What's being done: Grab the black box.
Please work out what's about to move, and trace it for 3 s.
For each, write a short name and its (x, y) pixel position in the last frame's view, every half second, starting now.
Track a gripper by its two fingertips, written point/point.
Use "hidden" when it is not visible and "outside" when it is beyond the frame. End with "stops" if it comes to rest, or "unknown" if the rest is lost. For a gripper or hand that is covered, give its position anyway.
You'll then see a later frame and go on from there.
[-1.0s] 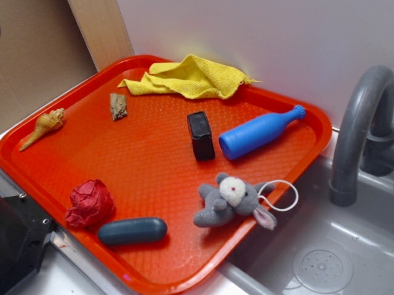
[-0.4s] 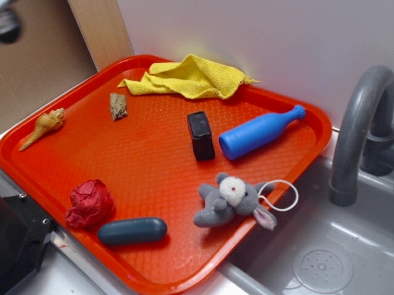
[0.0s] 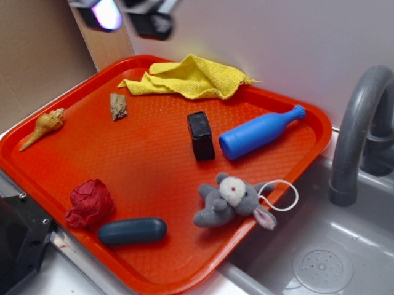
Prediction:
black box: (201, 136) (201, 136) (201, 136) (201, 136) (188, 114) (156, 61) hidden
blue plastic bottle: (259, 133) (259, 133) (259, 133) (265, 137) (284, 150) stops
robot's right gripper: (112, 29)/(152, 33) (178, 53)/(218, 66) (158, 78)/(211, 82) (171, 131)/(220, 115) (197, 149)/(237, 140) (170, 79)/(198, 81) outside

